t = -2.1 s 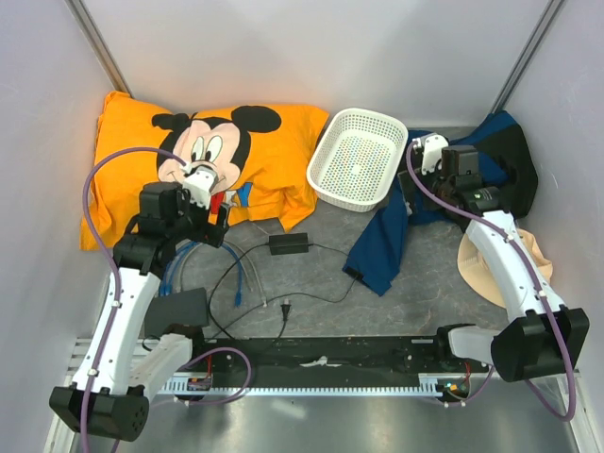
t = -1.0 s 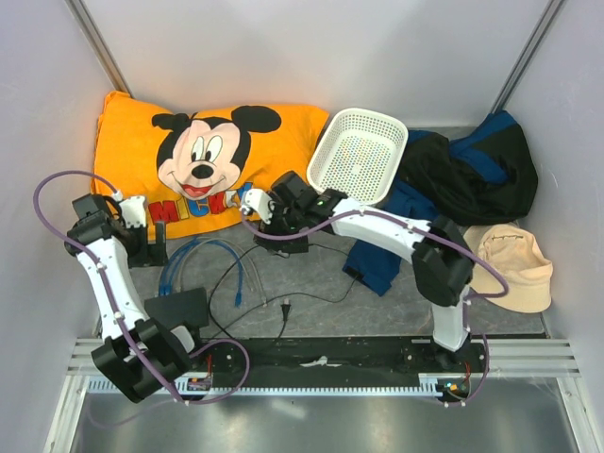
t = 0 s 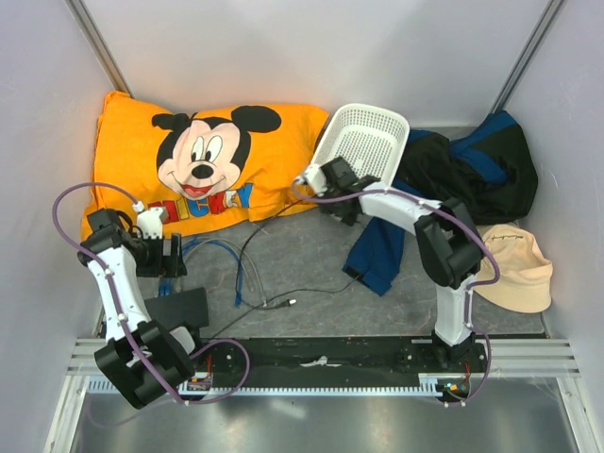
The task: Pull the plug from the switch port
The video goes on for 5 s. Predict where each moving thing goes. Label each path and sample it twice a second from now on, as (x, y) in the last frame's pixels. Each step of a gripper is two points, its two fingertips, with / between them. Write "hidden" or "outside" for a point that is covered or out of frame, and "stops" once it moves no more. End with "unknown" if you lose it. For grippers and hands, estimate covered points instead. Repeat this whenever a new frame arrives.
black network switch: (176, 311) (176, 311) (176, 311) (184, 308) (229, 292) (267, 278) (267, 278) (267, 278) (274, 276) (286, 271) (285, 271)
black power adapter with cord: (342, 211) (380, 212) stops
white perforated basket: (361, 154) (377, 150) stops
blue ethernet cable: (205, 261) (205, 261) (205, 261) (213, 260) (257, 251) (288, 242) (288, 242) (288, 242) (289, 240) (293, 235) (293, 234)
grey ethernet cables: (224, 261) (224, 261) (224, 261) (231, 260) (270, 249) (300, 241) (300, 241) (300, 241) (302, 238) (305, 233) (305, 232)
robot's left gripper: (156, 271)/(185, 272) (148, 287)/(177, 292) (120, 316)/(149, 309) (147, 321)/(166, 313) (201, 287)/(213, 289) (234, 255)/(247, 259) (238, 253)/(238, 253) (228, 273)/(228, 273) (245, 295)/(245, 295) (269, 264)/(269, 264) (271, 254)/(271, 254)
robot's right gripper: (336, 212)/(343, 202) (358, 204)/(379, 184) (324, 200)/(344, 180) (314, 220)/(330, 196) (316, 222)/(332, 198) (316, 237)/(330, 215) (306, 256)/(307, 254) (300, 260)/(302, 258) (278, 245)/(279, 244) (291, 234)/(301, 222) (333, 266)/(345, 246)

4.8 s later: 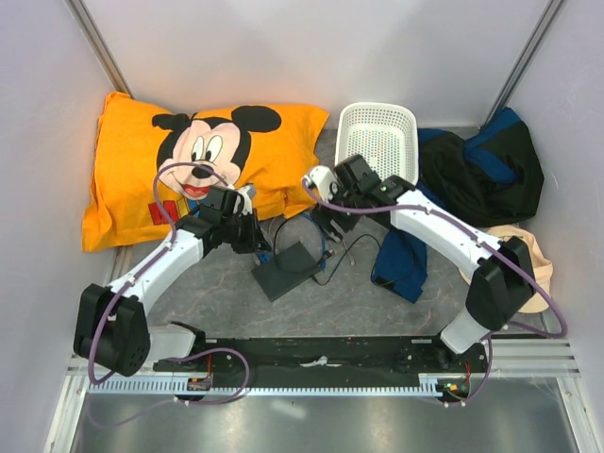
robot's left gripper: (270, 249)/(270, 249) (269, 256)/(269, 256) (268, 256)/(268, 256) (267, 267)/(267, 267) (268, 266)/(268, 266) (269, 264)/(269, 264) (269, 264)/(269, 264) (269, 263)/(269, 263) (263, 258)/(263, 258) (269, 272)/(269, 272) (267, 269)/(267, 269)
robot's right gripper: (324, 237)/(337, 218) (328, 272)/(339, 254) (317, 278)/(327, 264) (314, 281)/(322, 270) (314, 275)/(319, 269) (315, 278)/(321, 271) (314, 284)/(319, 278) (314, 280)/(317, 277) (312, 269)/(312, 269) stops

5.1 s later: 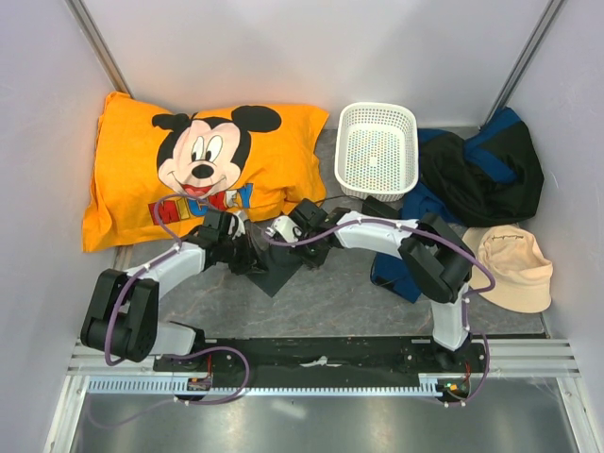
robot's left gripper: (267, 269)/(267, 269) (255, 257)/(272, 257) (263, 246)/(279, 268) (279, 267)/(284, 283) (278, 268)/(284, 282) (275, 259)/(281, 272) (273, 260)/(278, 273) (266, 259)/(274, 274) (252, 247)/(265, 262) (246, 237)/(259, 250) (246, 227)/(261, 238)
robot's right gripper: (310, 266)/(310, 266) (310, 265)/(310, 265) (311, 264)/(311, 264) (311, 264)/(311, 264) (311, 264)/(311, 264) (321, 280)/(321, 280) (343, 259)/(343, 259) (416, 112)/(416, 112) (425, 183)/(425, 183) (400, 195)/(422, 184) (371, 211)/(384, 198)

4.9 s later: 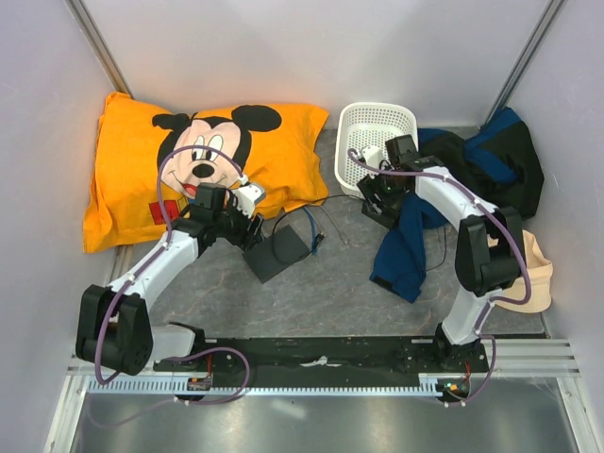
black network switch: (276, 254) (276, 254) (276, 254) (276, 254) (276, 254) (276, 254) (276, 254) (276, 254) (272, 257) (256, 273) (256, 273)
black power adapter with cord: (380, 212) (380, 212) hidden hidden (473, 214) (460, 236) stops
robot's left gripper: (247, 227)/(261, 238) (245, 225)/(259, 237) (245, 224)/(260, 235) (243, 221)/(260, 233) (237, 224)/(255, 236) (233, 236)/(252, 247) (223, 225)/(248, 228) (214, 264)/(235, 250) (227, 269)/(241, 258) (226, 264)/(239, 253) (222, 263)/(236, 252)
robot's right gripper: (370, 210)/(384, 197) (379, 218)/(390, 208) (384, 178)/(394, 170) (459, 176)/(474, 172) (476, 227)/(489, 225) (448, 188)/(480, 183) (323, 221)/(338, 204) (288, 236)/(302, 219) (284, 246)/(298, 230) (274, 269)/(283, 250) (268, 248)/(277, 230)

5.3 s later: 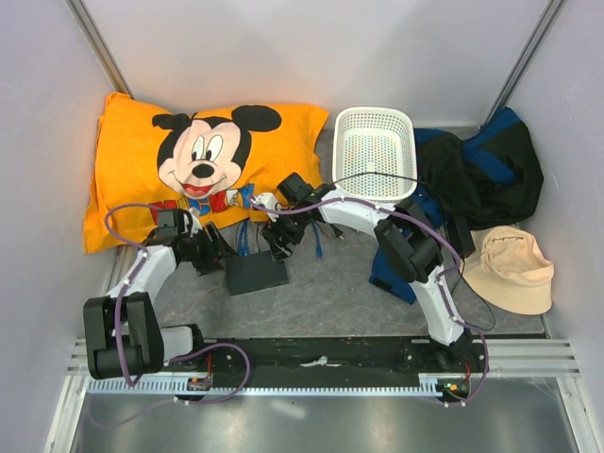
black network switch: (256, 273) (243, 284) (225, 301) (219, 308) (219, 308) (248, 285) (267, 270) (266, 271) (265, 272) (248, 272) (241, 271)
blue ethernet cable: (280, 226) (288, 243) (280, 268) (273, 277) (273, 277) (305, 272) (327, 270) (325, 271) (325, 272) (316, 291) (308, 298)
grey ethernet cables: (293, 222) (299, 230) (293, 247) (288, 253) (288, 253) (317, 262) (338, 267) (339, 266) (339, 267) (340, 282) (339, 286)
robot's left gripper: (223, 266)/(237, 255) (223, 268)/(236, 258) (196, 240)/(218, 227) (182, 265)/(199, 246) (181, 271)/(195, 250) (193, 265)/(205, 247) (211, 261)/(227, 248) (230, 267)/(230, 267) (231, 275)/(231, 275) (225, 263)/(225, 263) (218, 250)/(218, 250)
robot's right gripper: (274, 261)/(282, 245) (273, 291)/(279, 271) (264, 303)/(268, 280) (251, 245)/(254, 221) (274, 258)/(272, 238) (307, 249)/(307, 249) (330, 257)/(339, 243) (300, 256)/(304, 250) (299, 272)/(299, 272) (277, 289)/(277, 289) (266, 292)/(266, 292)

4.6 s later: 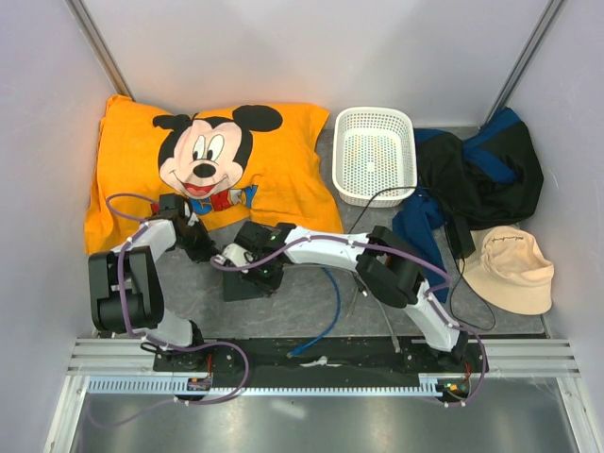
robot's left gripper: (222, 257)/(222, 257) (212, 239)/(212, 239) (223, 237)/(236, 230) (233, 260)/(242, 254) (237, 263)/(237, 263) stops
robot's right gripper: (267, 296)/(267, 296) (271, 270)/(271, 269) (285, 230)/(293, 213) (274, 245)/(282, 232) (266, 244)/(273, 234) (262, 245)/(268, 238) (261, 250)/(264, 246) (260, 252)/(264, 248) stops

